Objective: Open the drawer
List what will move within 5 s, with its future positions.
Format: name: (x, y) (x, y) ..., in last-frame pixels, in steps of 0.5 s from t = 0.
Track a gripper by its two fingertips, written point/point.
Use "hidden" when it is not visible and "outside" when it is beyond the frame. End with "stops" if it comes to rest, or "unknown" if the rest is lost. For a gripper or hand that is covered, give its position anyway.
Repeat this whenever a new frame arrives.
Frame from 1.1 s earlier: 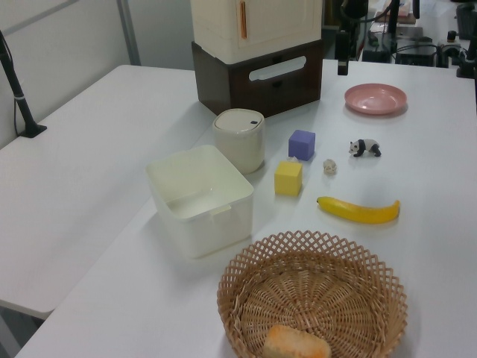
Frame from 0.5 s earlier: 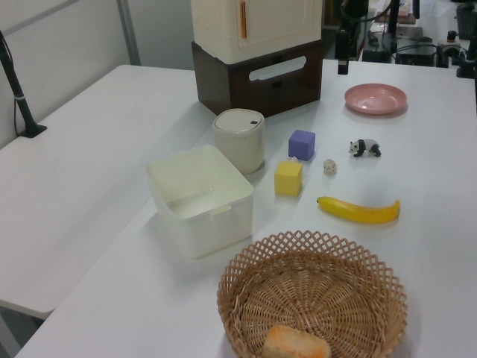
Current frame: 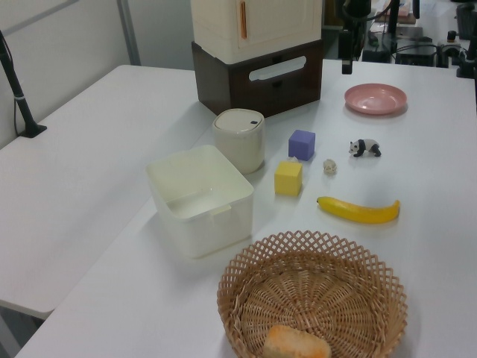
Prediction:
gripper: (355, 57)/(347, 74) (357, 55)/(348, 71) (356, 60)/(347, 76) (344, 65)/(340, 81) (320, 67)/(323, 83) (301, 69)/(307, 88) (287, 63)/(295, 84) (280, 61)/(289, 85) (276, 61)/(286, 85) (280, 56)/(290, 80) (281, 65)/(291, 85)

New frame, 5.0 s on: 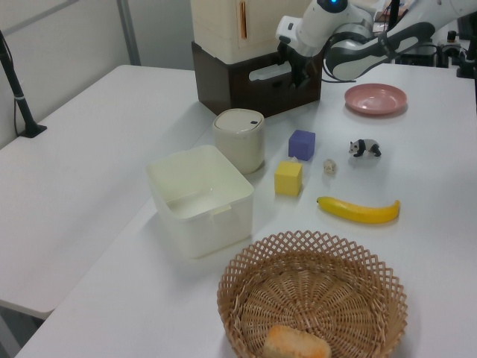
dark brown drawer with white handle: (277, 68) (277, 68) (277, 68) (277, 68) (277, 68) (277, 69) (279, 71) (284, 74) stops
gripper: (281, 65)/(291, 85) (281, 67)/(290, 85) (281, 70)/(288, 83) (280, 71)/(284, 79) (280, 72)/(283, 77) (280, 72)/(283, 77) (286, 75)/(288, 80) (294, 80)/(296, 85) (297, 83)/(299, 87) (292, 71)/(303, 93) (292, 69)/(301, 96)

